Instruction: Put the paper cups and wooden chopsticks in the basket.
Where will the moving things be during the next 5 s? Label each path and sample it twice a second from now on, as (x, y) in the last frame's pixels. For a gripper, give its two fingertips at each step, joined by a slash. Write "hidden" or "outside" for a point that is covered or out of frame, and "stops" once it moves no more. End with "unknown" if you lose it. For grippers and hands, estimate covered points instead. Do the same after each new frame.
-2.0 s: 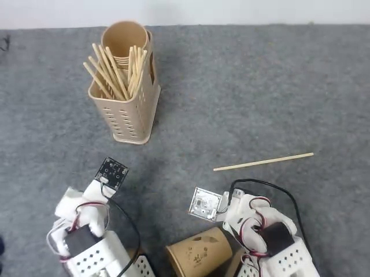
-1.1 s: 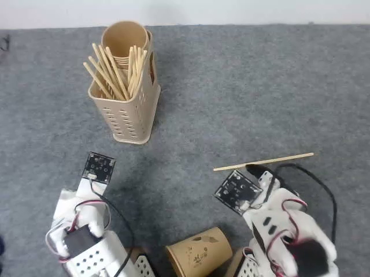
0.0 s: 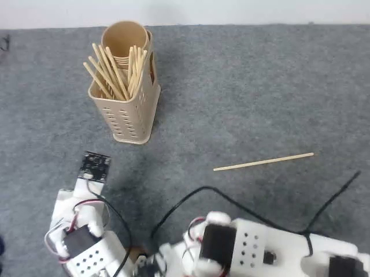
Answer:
brown paper cup: hidden hidden hidden hidden hidden (190, 253) (185, 248) (178, 242) (176, 237) (174, 233) (177, 247)
left gripper: (90, 208)/(97, 210) (76, 212)/(84, 212) (72, 219)/(80, 219) (62, 230)/(71, 231) (64, 229)/(72, 230) (66, 228)/(74, 230) (69, 227)/(77, 229) (72, 227)/(80, 229) (71, 211)/(80, 212) (71, 195)/(79, 195) (68, 207)/(76, 207)
right gripper: (192, 256)/(194, 243) (185, 260)/(186, 247) (192, 259)/(193, 246) (192, 260)/(193, 247) (193, 235)/(195, 222) (195, 209)/(198, 197) (194, 216)/(197, 203) (194, 230)/(196, 217) (212, 187)/(216, 176) (230, 144)/(235, 136) (210, 206)/(214, 197)

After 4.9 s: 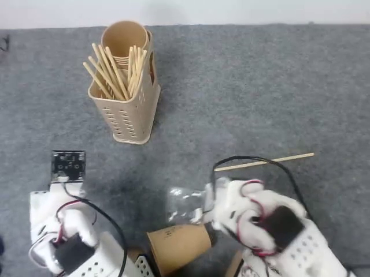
brown paper cup: (178, 247) (172, 248) (168, 237) (174, 214) (176, 206) (171, 193) (181, 175) (193, 166) (191, 168) (191, 168) (195, 166)
left gripper: (69, 202)/(78, 202) (60, 227)/(68, 226) (62, 225)/(71, 224) (65, 227)/(73, 226) (68, 226)/(76, 225) (70, 224)/(78, 224) (74, 182)/(82, 182) (96, 142)/(104, 144) (145, 147)/(153, 154) (161, 154)/(173, 162) (166, 147)/(180, 156)
right gripper: (216, 201)/(220, 192) (188, 227)/(190, 218) (177, 218)/(178, 210) (189, 177)/(193, 168) (189, 191)/(192, 183) (176, 195)/(178, 187) (197, 169)/(201, 161) (235, 159)/(241, 151) (263, 172)/(269, 167) (276, 173)/(283, 169) (297, 169)/(304, 168)

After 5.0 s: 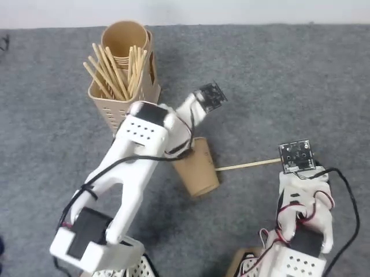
left gripper: (166, 147)/(180, 156) (169, 147)/(181, 158) (171, 148)/(182, 160) (160, 123)/(171, 134) (159, 124)/(169, 135) (163, 131)/(172, 142) (171, 137)/(179, 147) (172, 128)/(180, 139) (156, 114)/(165, 125) (167, 129)/(174, 139) (182, 137)/(187, 148)
right gripper: (297, 169)/(304, 168) (295, 167)/(303, 166) (294, 165)/(301, 164) (293, 164)/(301, 163) (251, 174)/(257, 169) (225, 189)/(229, 182) (216, 191)/(220, 183) (214, 191)/(218, 183) (214, 193)/(217, 185) (205, 190)/(208, 182) (204, 185)/(207, 178)

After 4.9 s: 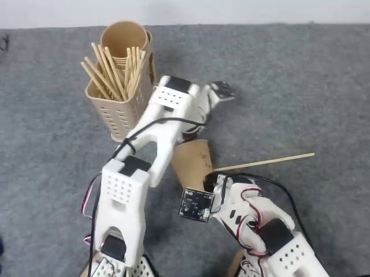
brown paper cup: (193, 167) (193, 168) (194, 169) (199, 173) (202, 180) (194, 192) (191, 195) stops
left gripper: (181, 136)/(186, 147) (185, 140)/(189, 152) (190, 144)/(194, 154) (196, 159)/(200, 168) (201, 172)/(204, 180) (198, 174)/(203, 189) (178, 145)/(189, 160) (153, 131)/(166, 148) (155, 158)/(169, 174) (168, 178)/(181, 192) (174, 179)/(183, 190)
right gripper: (203, 184)/(207, 177) (204, 186)/(208, 179) (205, 188)/(209, 181) (208, 193)/(211, 186) (215, 198)/(219, 191) (221, 196)/(224, 189) (223, 186)/(227, 179) (267, 155)/(274, 152) (303, 135)/(313, 135) (300, 138)/(313, 138) (293, 140)/(306, 140)

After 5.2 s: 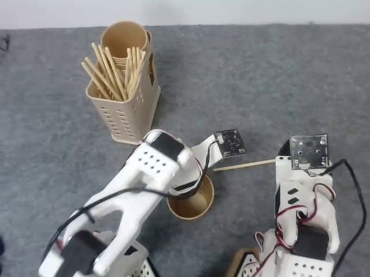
brown paper cup: (190, 196) (194, 143) (198, 90) (165, 58) (131, 25) (120, 21) (127, 26) (127, 30) (124, 35) (122, 38) (122, 38)
left gripper: (176, 179)/(183, 188) (174, 133)/(180, 140) (173, 87)/(177, 91) (141, 62)/(146, 64) (108, 36)/(114, 37) (97, 32)/(103, 32) (103, 36)/(109, 36) (103, 35)/(114, 32) (101, 32)/(120, 26) (104, 40)/(126, 34) (109, 40)/(134, 33)
right gripper: (291, 140)/(305, 140) (291, 141)/(304, 141) (290, 143)/(303, 141) (287, 143)/(300, 142) (284, 144)/(297, 142) (283, 144)/(297, 142) (283, 144)/(297, 142) (279, 145)/(293, 143) (274, 146)/(287, 144) (271, 147)/(284, 144) (271, 147)/(284, 144)

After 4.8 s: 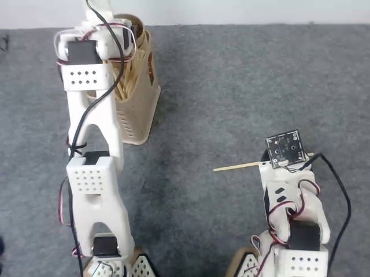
brown paper cup: (121, 38) (123, 39) (127, 39) (127, 40) (127, 42) (127, 42) (126, 42) (124, 39) (117, 27) (123, 37) (124, 39)
left gripper: (109, 44)/(133, 36) (110, 35)/(135, 28) (120, 45)/(142, 38) (123, 47)/(143, 42) (127, 49)/(145, 46) (132, 47)/(150, 44) (140, 33)/(164, 30) (139, 46)/(149, 45) (131, 32)/(147, 29) (131, 36)/(155, 30) (134, 43)/(150, 39)

